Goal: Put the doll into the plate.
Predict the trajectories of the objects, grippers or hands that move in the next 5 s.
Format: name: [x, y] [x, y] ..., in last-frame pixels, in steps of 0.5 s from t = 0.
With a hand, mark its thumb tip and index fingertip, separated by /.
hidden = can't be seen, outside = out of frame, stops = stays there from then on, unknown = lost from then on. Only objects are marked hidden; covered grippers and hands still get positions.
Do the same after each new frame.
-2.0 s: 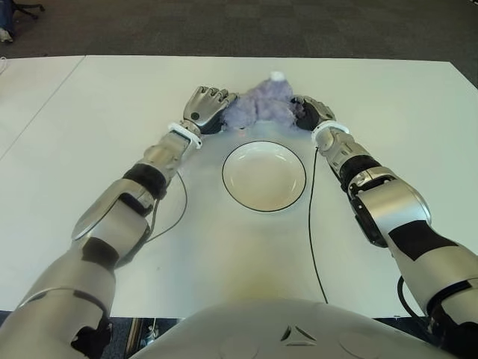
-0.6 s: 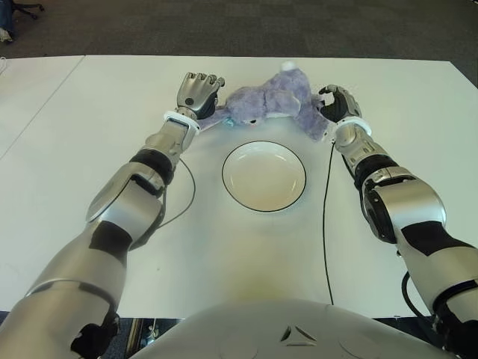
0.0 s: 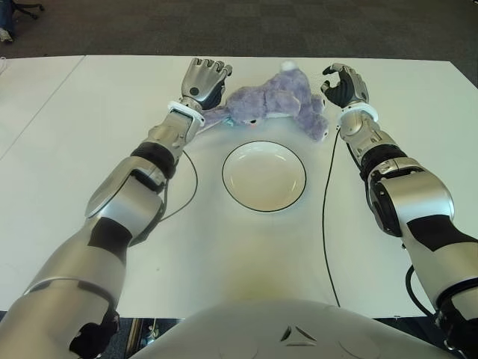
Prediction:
purple plush bunny doll: [272, 103] [272, 103] [272, 103] [272, 103] [272, 102] [271, 103] [270, 105] [269, 107] [269, 106] [270, 104] [271, 92]
left robot hand: [223, 87]/[230, 73] [228, 96]/[233, 78] [238, 113]/[237, 87] [242, 114]/[239, 90] [246, 115]/[242, 93] [250, 118]/[245, 96] [254, 122]/[248, 100] [255, 126]/[250, 103] [255, 126]/[250, 103] [255, 124]/[249, 101] [256, 112]/[250, 86]
right robot hand: [323, 87]/[323, 73] [319, 91]/[320, 77] [308, 102]/[312, 90] [308, 107]/[312, 90] [307, 111]/[311, 91] [304, 115]/[311, 94] [301, 118]/[311, 97] [301, 120]/[312, 99] [303, 116]/[312, 97] [304, 113]/[312, 95] [304, 101]/[313, 81]

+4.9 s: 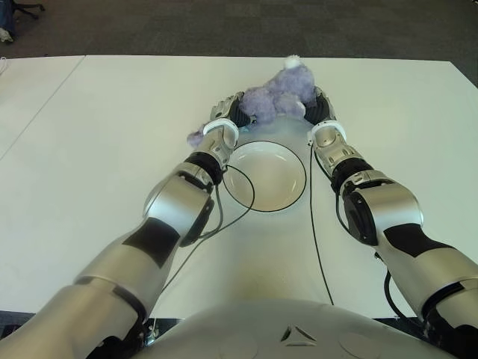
purple plush bunny doll: [270, 99] [276, 60] [281, 42] [281, 24] [278, 47] [271, 74] [264, 111] [260, 130] [260, 143] [261, 153] [261, 153]
left robot hand: [255, 119]/[249, 95] [257, 84]/[252, 50] [261, 62]/[255, 22] [258, 48]/[251, 4] [251, 70]/[255, 23] [244, 97]/[255, 51] [240, 131]/[255, 92] [238, 148]/[255, 112] [240, 156]/[256, 123] [245, 164]/[258, 134] [245, 164]/[258, 133]
right robot hand: [302, 108]/[311, 90] [312, 73]/[324, 45] [322, 60]/[335, 31] [328, 42]/[343, 7] [327, 68]/[340, 32] [322, 94]/[330, 57] [314, 124]/[314, 89] [310, 140]/[307, 107] [308, 157]/[306, 127] [308, 166]/[305, 137] [308, 166]/[305, 138]

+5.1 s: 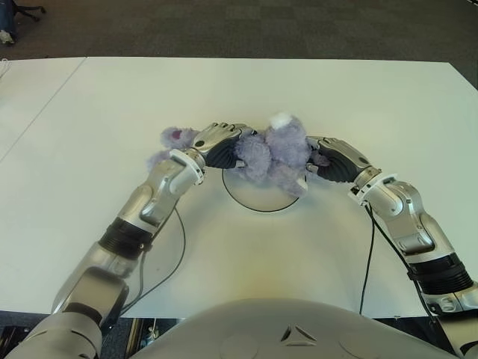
purple plush bunny doll: [261, 153] [262, 151] [262, 148] [261, 146] [262, 144] [263, 142] [265, 142] [255, 167] [247, 192] [245, 200] [245, 200]
white plate with dark rim: [264, 177] [265, 174] [265, 172] [266, 171] [268, 169] [273, 166] [277, 162] [269, 178] [262, 200] [261, 209] [261, 209]
left robot hand: [245, 164]/[258, 133] [245, 163]/[257, 132] [244, 162]/[255, 131] [243, 161]/[253, 130] [243, 160]/[252, 129] [248, 158]/[252, 128] [250, 157]/[252, 127] [241, 166]/[245, 130] [232, 182]/[243, 138] [228, 182]/[245, 139] [226, 168]/[246, 131]
right robot hand: [308, 166]/[305, 138] [307, 162]/[307, 135] [306, 158]/[307, 132] [306, 155]/[306, 129] [307, 150]/[306, 125] [312, 140]/[307, 118] [314, 133]/[308, 113] [314, 157]/[307, 128] [314, 181]/[304, 140] [315, 190]/[303, 143] [317, 192]/[304, 146]

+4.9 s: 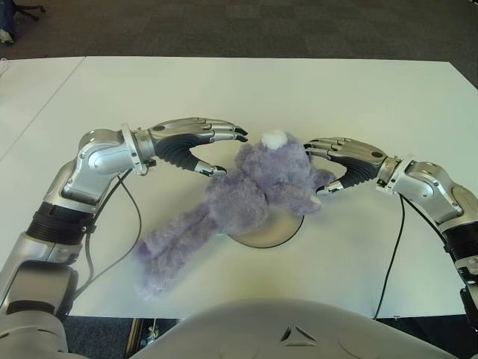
left robot hand: [226, 172]/[247, 134] [223, 154]/[241, 122] [178, 105]/[190, 58] [126, 61]/[129, 17] [68, 9]/[70, 4] [68, 22]/[77, 22] [81, 39]/[96, 44] [108, 69]/[121, 74] [137, 93]/[144, 92] [164, 102]/[165, 95] [200, 113]/[189, 102]
right robot hand: [316, 191]/[304, 146] [322, 194]/[306, 148] [354, 145]/[335, 106] [416, 72]/[403, 52] outside [459, 13]/[449, 13] [450, 29]/[441, 32] [409, 63]/[417, 65] [370, 82]/[388, 81] [340, 100]/[360, 93] [311, 114]/[329, 102]

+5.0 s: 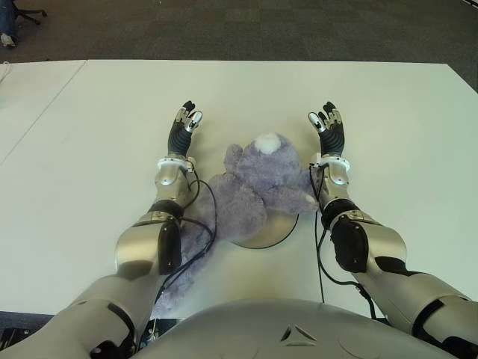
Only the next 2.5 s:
left robot hand: [200, 113]/[189, 102] [205, 116]/[187, 105] [208, 118]/[187, 104] stops
right robot hand: [311, 114]/[329, 102] [301, 117]/[319, 104] [297, 119]/[315, 105] [292, 124]/[313, 106] stops

